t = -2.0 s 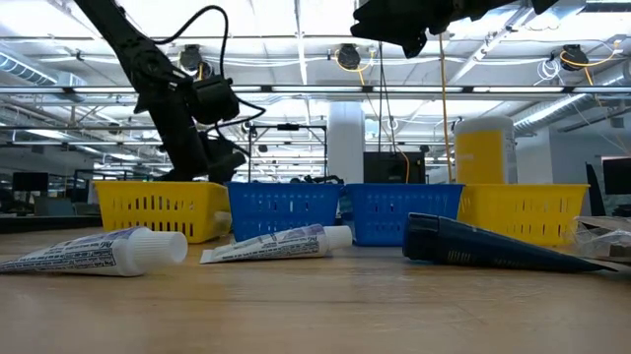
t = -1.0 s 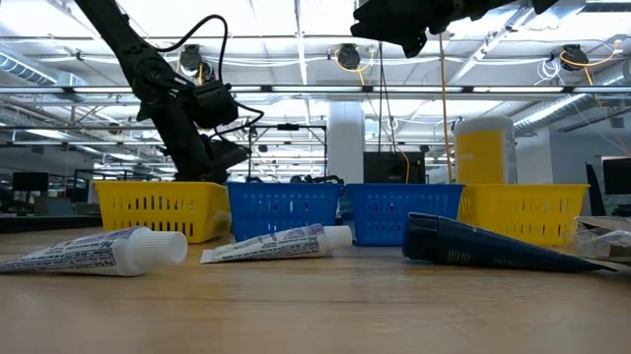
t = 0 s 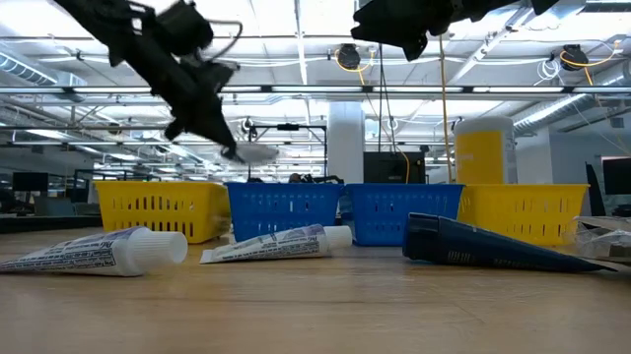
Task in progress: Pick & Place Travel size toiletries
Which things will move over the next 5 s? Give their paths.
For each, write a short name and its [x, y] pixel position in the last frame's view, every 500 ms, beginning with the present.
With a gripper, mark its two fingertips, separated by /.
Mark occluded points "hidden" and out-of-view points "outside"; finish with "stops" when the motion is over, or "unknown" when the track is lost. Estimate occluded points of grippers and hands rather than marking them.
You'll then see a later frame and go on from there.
plastic-wrapped black oval brush: [251, 154] [266, 93] [282, 56] [295, 64] [294, 63] [298, 65] [301, 63] [307, 75] [329, 99] [369, 127] [384, 159]
robot's left gripper: [234, 144]/[234, 144] [251, 79]/[251, 79] [262, 38]/[262, 38] [275, 51]/[275, 51] [274, 51]/[274, 51] [276, 44]/[276, 44] [275, 47]/[275, 47] [274, 47]/[276, 45] [269, 43]/[276, 35] [270, 37]/[277, 28] [270, 38]/[277, 28]
robot's right gripper: [354, 22]/[352, 35] [348, 19]/[348, 33] [336, 33]/[338, 46] [325, 37]/[327, 51] [324, 35]/[324, 51] [321, 44]/[321, 60] [312, 59]/[312, 61] [316, 69]/[316, 71] [346, 96]/[346, 98] [389, 133]/[389, 134] [394, 155]/[395, 156]

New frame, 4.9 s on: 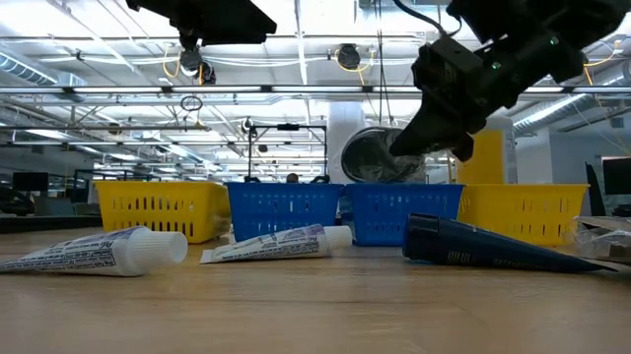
plastic-wrapped black oval brush: [383, 157] [389, 170] [393, 195] hidden hidden hidden hidden hidden hidden hidden hidden
yellow plastic basket: [521, 214] [521, 214] [521, 214] [521, 214] [521, 214] [523, 215] [532, 215] [537, 215] stops
robot's right gripper: [393, 153]/[394, 154] [398, 157]/[400, 162] [394, 151]/[397, 159] [396, 137]/[396, 145] [546, 60]/[525, 80] [599, 156]/[568, 177] [629, 180]/[582, 208] outside/[610, 195] outside outside outside

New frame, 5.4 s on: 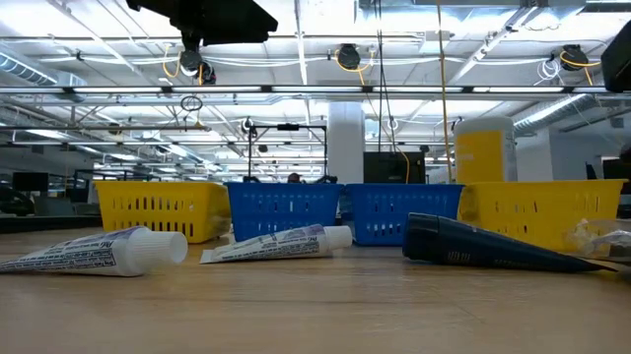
plastic-wrapped black oval brush: [608, 239] [608, 239] [610, 243] [610, 243] [613, 246] [616, 252] [613, 209] [611, 162] [603, 214] [584, 214] [496, 156]
yellow plastic basket: [539, 215] [539, 215] [539, 215] [539, 215] [534, 215] [526, 215] [511, 198] [499, 180] [516, 207] [521, 214] [521, 214]
blue plastic basket: [403, 214] [403, 214] [403, 214] [403, 214] [399, 214] [391, 214] [384, 214] stops
blue plastic basket: [284, 212] [284, 212] [284, 212] [284, 212] [280, 212] [274, 212] [267, 212] stops
yellow plastic basket: [164, 210] [164, 210] [164, 210] [164, 210] [162, 210] [158, 210] [152, 210] stops
robot's left gripper: [271, 36]/[278, 26] [271, 38]/[277, 28] [271, 38]/[277, 28] [271, 40]/[277, 30] [271, 43]/[277, 34] [270, 52]/[277, 44] stops
robot's right gripper: outside outside outside outside outside outside outside outside outside [596, 198]/[596, 198] [502, 134]/[502, 134]

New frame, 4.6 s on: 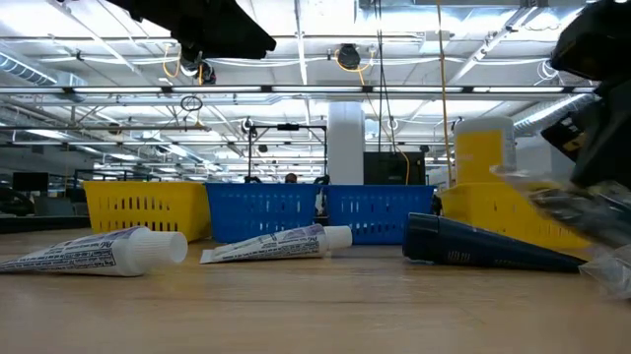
plastic-wrapped black oval brush: [580, 210] [475, 143] [412, 89] [385, 139] [381, 158] [377, 177] [375, 186] [374, 193] stops
robot's left gripper: [269, 54]/[276, 46] [269, 54]/[276, 45] [281, 37]/[287, 23] [281, 40]/[287, 27] [280, 44]/[286, 31] [280, 44]/[286, 31] [280, 45]/[286, 32] stops
robot's right gripper: [577, 186]/[577, 186] [486, 119]/[486, 119] [433, 73]/[433, 73] [402, 118]/[402, 118] [386, 144]/[386, 144] [384, 156]/[384, 156] [379, 145]/[381, 150] [428, 75]/[413, 89] outside/[592, 42] outside outside

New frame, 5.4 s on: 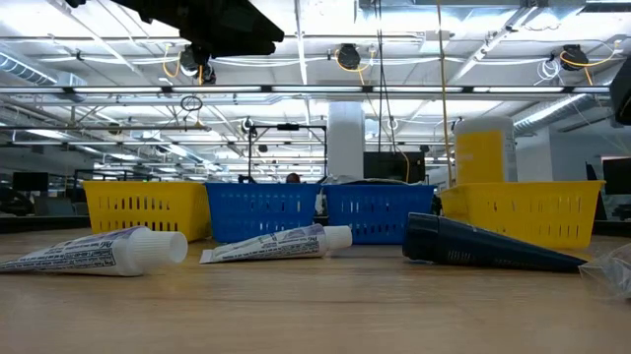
plastic-wrapped black oval brush: [617, 273] [617, 273] [620, 274] [624, 268] [601, 195] [535, 124] [457, 96] [405, 129] [388, 152] [383, 151] [386, 161]
robot's right gripper: outside outside outside outside [629, 143]/[629, 143] [509, 34]/[509, 34] [430, 31]/[430, 31] [392, 73]/[392, 73] [377, 106]/[377, 106] [374, 105]/[374, 105] [371, 125]/[371, 125]

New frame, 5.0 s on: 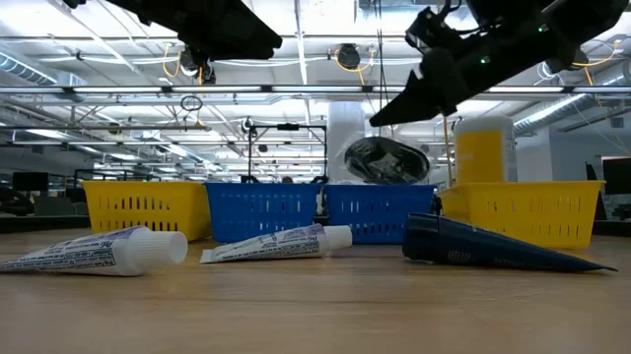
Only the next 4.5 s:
plastic-wrapped black oval brush: [386, 161] [384, 167] [381, 170] [382, 179] [384, 190] [385, 199] stops
robot's left gripper: [277, 54]/[282, 44] [277, 56]/[282, 45] [277, 56]/[282, 45] [276, 60]/[282, 50] [275, 64]/[281, 54] [274, 66]/[280, 57] [266, 86]/[275, 79] [242, 154]/[253, 148] [222, 194]/[234, 189] [211, 230]/[223, 226]
robot's right gripper: [371, 125]/[371, 125] [368, 136]/[368, 136] [364, 131]/[365, 132] [360, 142]/[359, 145] [369, 185]/[369, 186] [356, 143]/[356, 145] [367, 74]/[365, 80] [375, 71]/[371, 76] stops

